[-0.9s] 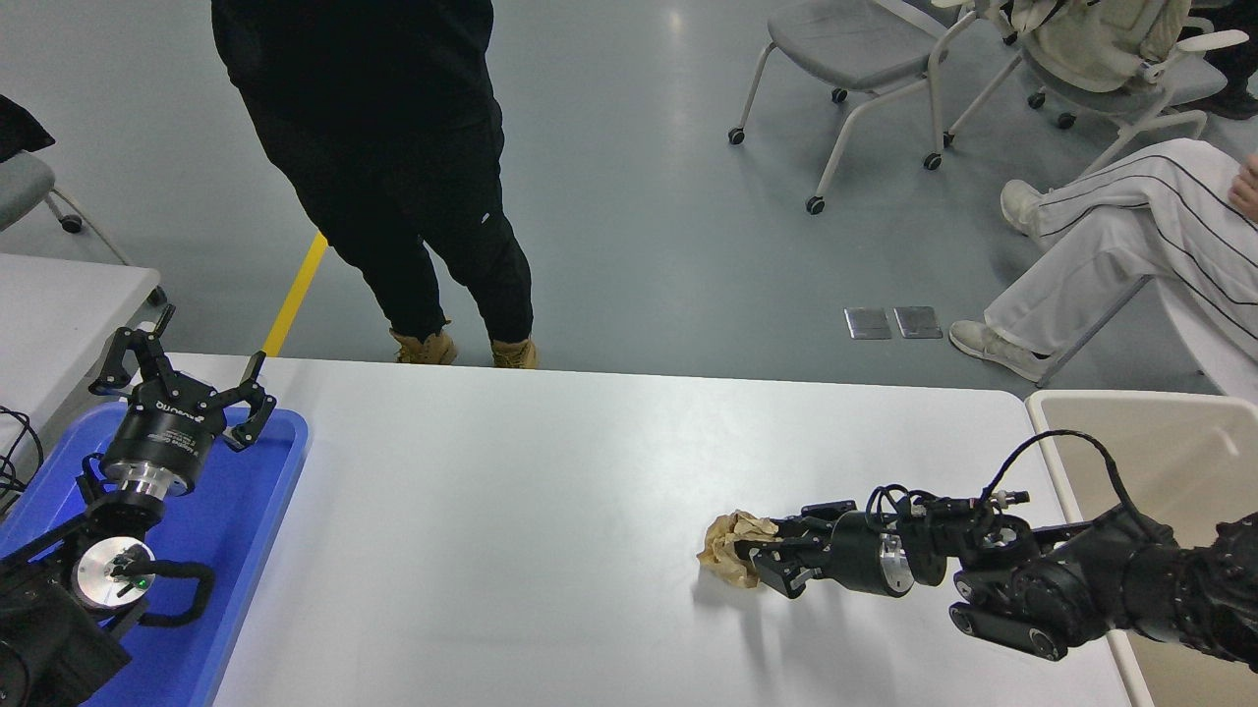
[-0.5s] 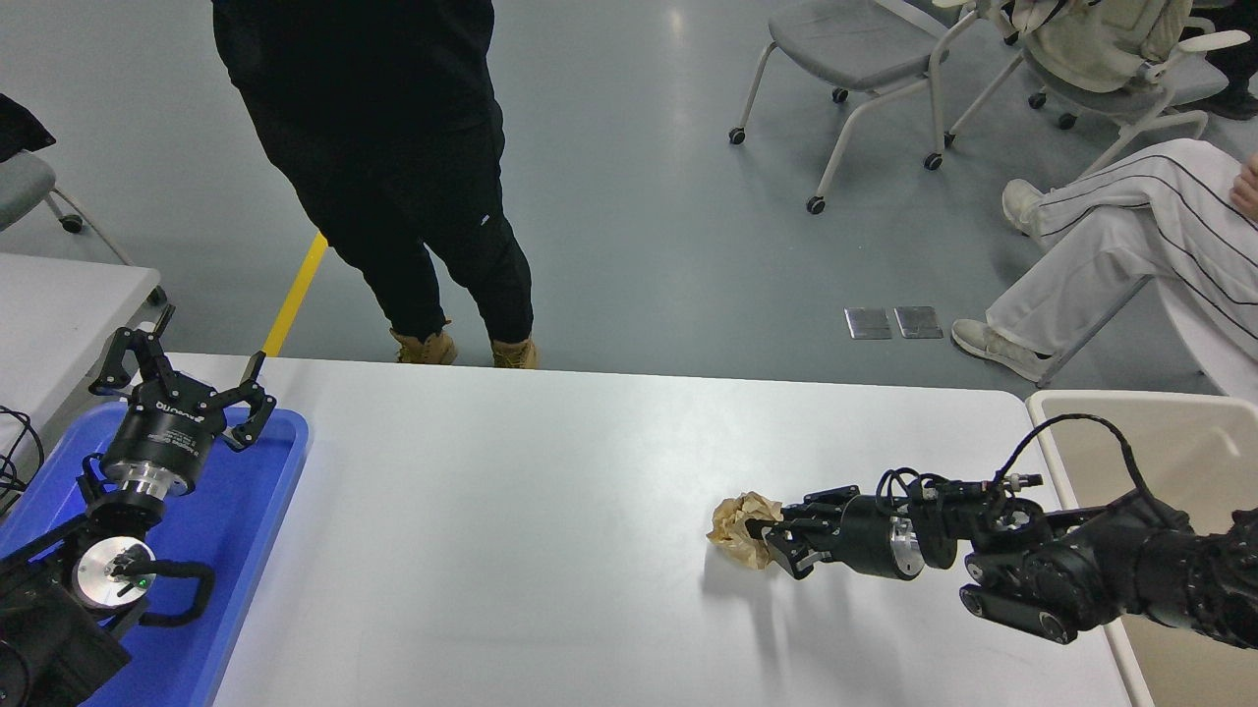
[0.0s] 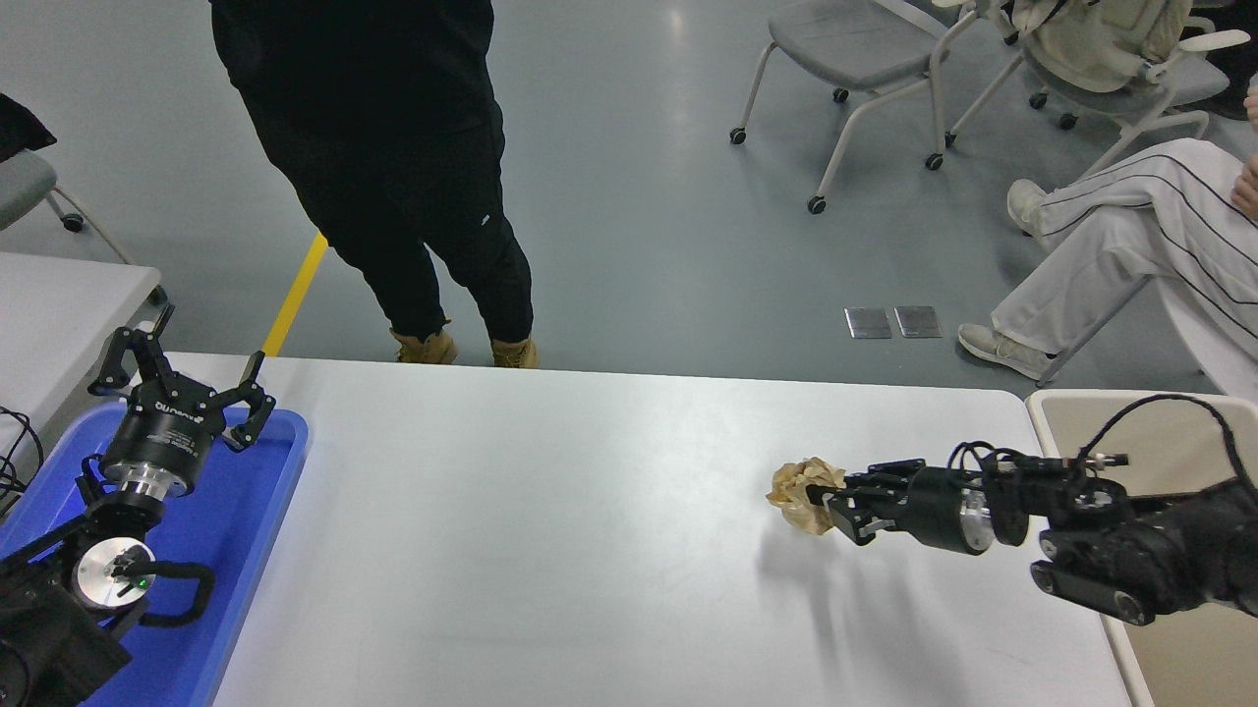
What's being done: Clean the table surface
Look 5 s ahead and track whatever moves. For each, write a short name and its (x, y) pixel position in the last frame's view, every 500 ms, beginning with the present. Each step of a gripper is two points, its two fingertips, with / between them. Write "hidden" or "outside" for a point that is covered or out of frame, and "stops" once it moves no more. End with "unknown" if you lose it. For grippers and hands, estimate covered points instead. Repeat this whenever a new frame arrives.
crumpled brown paper ball: (806, 495) (992, 394) (1135, 300) (1241, 292) hidden hidden (1254, 531) (1216, 589) hidden hidden hidden
robot's right gripper: (835, 482)/(835, 482) (989, 396)/(989, 396) (1136, 295)/(1136, 295) (1248, 289)/(1248, 289) outside outside outside (1251, 542)/outside outside outside (1145, 324)/(1119, 398)

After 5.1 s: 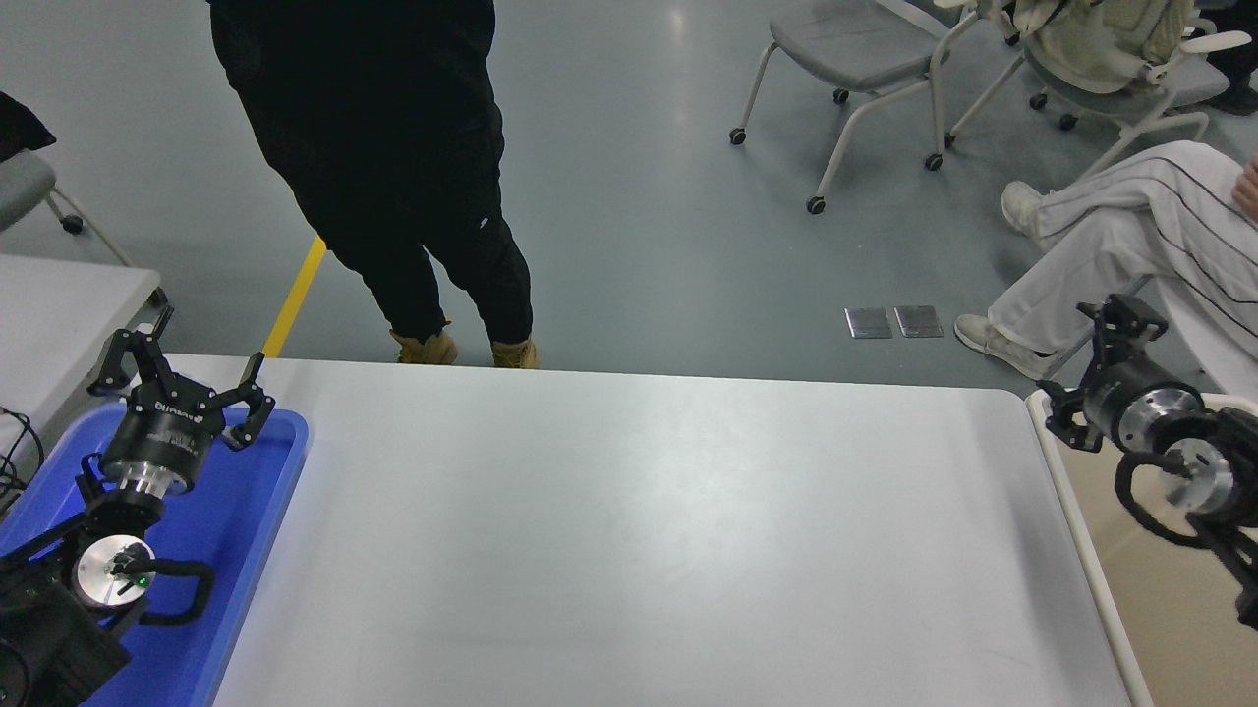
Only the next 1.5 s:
robot's right gripper: (1095, 306)/(1061, 378) (955, 289)/(899, 351) (950, 244)/(879, 300) (960, 221)/(890, 281)

